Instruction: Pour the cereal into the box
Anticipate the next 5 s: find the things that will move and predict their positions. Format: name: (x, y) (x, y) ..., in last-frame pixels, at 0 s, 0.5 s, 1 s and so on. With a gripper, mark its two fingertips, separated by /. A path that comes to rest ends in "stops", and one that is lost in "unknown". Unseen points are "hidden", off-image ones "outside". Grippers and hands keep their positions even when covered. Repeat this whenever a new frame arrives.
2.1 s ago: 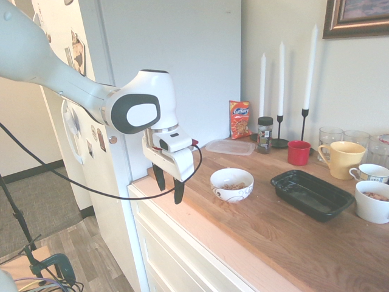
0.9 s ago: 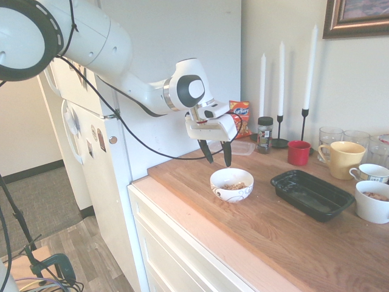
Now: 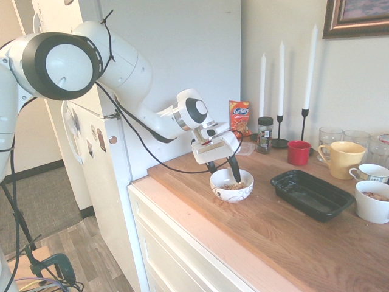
white patterned bowl: (232, 185) (232, 185) (233, 185) (236, 185) (241, 172) (254, 153) (272, 147) (281, 151) (285, 156) (287, 160) (287, 160)
cereal pieces: (234, 187) (234, 187) (235, 188) (238, 189) (243, 176) (255, 158) (272, 154) (282, 159) (286, 166) (290, 173) (295, 184)
gripper: (235, 178)/(220, 181) (233, 180)/(220, 182) (228, 183)/(221, 184) (225, 184)/(223, 185) (228, 173)/(226, 173) (240, 149)/(238, 149) (255, 139)/(253, 138) (268, 142)/(266, 141) (272, 148)/(270, 146) (276, 144)/(274, 142) (277, 144)/(276, 141)

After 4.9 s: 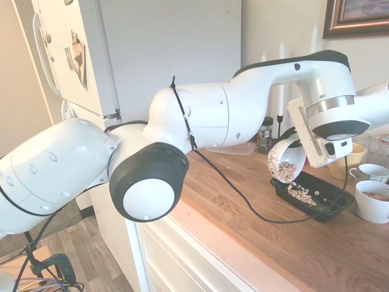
white patterned bowl: (287, 161) (290, 158) (292, 155) (295, 151) (298, 148) (297, 141) (284, 131) (262, 129) (243, 140) (241, 156) (241, 166)
cereal pieces: (294, 183) (299, 189) (301, 190) (301, 192) stops
gripper: (276, 144)/(275, 141) (280, 141)/(279, 138) (284, 137)/(283, 134) (286, 134)/(286, 131) (288, 136)/(288, 133) (282, 120)/(280, 117) (272, 121)/(270, 120) (245, 125)/(243, 124) (223, 140)/(221, 140) (229, 158)/(227, 158) (227, 166)/(226, 166)

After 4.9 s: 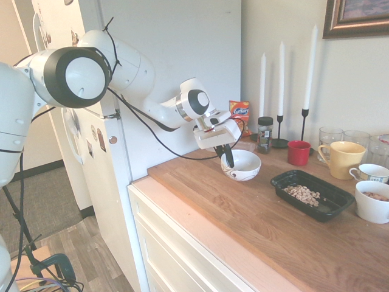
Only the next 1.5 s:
white patterned bowl: (241, 165) (238, 169) (235, 171) (235, 171)
gripper: (228, 164)/(226, 164) (225, 171)/(224, 171) (222, 173)/(220, 173) (220, 167)/(213, 168)

